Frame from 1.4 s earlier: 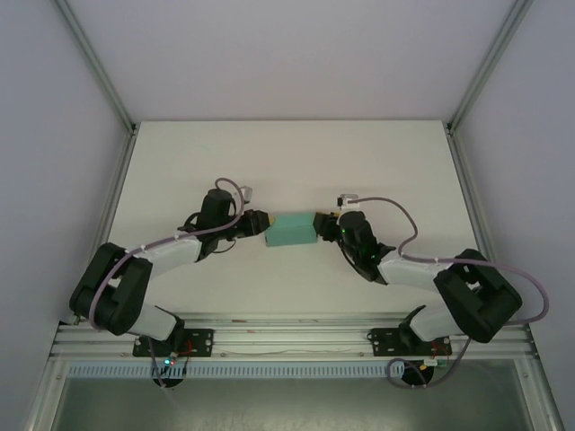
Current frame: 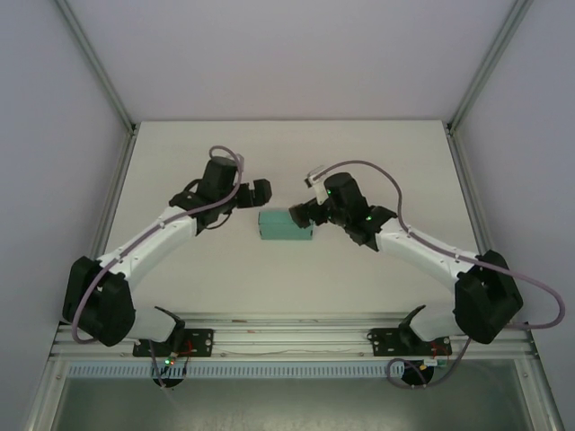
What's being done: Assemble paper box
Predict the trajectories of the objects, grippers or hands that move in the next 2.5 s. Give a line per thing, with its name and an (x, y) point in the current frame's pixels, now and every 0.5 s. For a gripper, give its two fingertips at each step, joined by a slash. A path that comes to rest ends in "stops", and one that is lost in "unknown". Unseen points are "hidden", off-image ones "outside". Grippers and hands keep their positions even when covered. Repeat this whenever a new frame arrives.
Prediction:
teal paper box: (286, 224) (286, 224) hidden (294, 211) stops
left gripper: (268, 186)/(268, 198) (235, 190)/(239, 203) (225, 192)/(230, 206) (224, 196)/(229, 210) (225, 192)/(230, 205) (170, 200)/(207, 195)
right gripper: (296, 223)/(291, 212) (292, 231)/(299, 230) (291, 222)/(303, 223) (295, 229)/(308, 229) (307, 229)/(321, 234) (366, 206)/(408, 211)

